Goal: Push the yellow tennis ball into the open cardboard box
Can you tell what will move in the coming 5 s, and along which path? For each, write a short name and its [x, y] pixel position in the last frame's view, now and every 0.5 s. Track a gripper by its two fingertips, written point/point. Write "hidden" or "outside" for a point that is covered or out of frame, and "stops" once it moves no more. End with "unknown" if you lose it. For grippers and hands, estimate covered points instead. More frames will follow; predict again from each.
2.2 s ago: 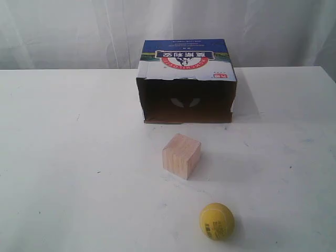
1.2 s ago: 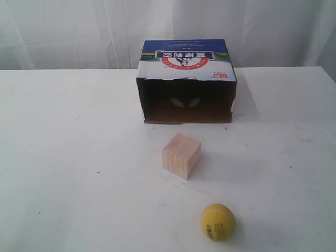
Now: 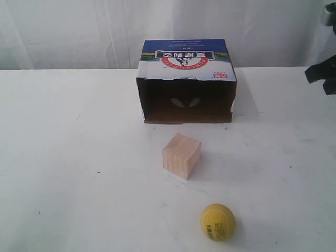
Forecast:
yellow tennis ball: [217, 222] [217, 222] [217, 222] [224, 214] [236, 204] [243, 191] [228, 166] [221, 155] [224, 149] [217, 142] [207, 134]
robot's right gripper: [326, 90]/[327, 90] [249, 100]/[249, 100] [215, 196]/[215, 196] [219, 207]/[219, 207] [229, 157]/[229, 157] [249, 194]/[249, 194] [224, 153]/[224, 153] [213, 140]/[213, 140] [220, 116]/[220, 116] [223, 129]/[223, 129] [205, 119]/[205, 119]

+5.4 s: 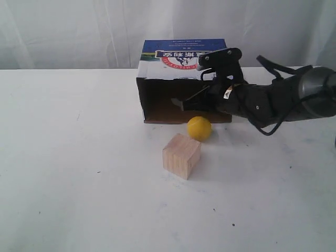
yellow tennis ball: [199, 129] [194, 124] [188, 119] [188, 116] [195, 115] [202, 114] [204, 113] [196, 94] [180, 81] [164, 81] [164, 81]
robot's right gripper: [201, 96]/[201, 96] [195, 119]/[195, 119] [185, 115]/[185, 115] [192, 108]/[192, 108] [216, 110]/[216, 110] [216, 108]/[216, 108] [220, 114]/[220, 114] [204, 112]/[204, 112] [217, 116]/[217, 116] outside outside

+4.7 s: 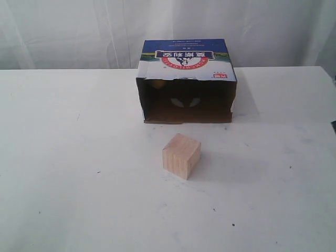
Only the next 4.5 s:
yellow tennis ball: [158, 80] [168, 81] [173, 82] [171, 82] [165, 81] [157, 79] [157, 77] stops

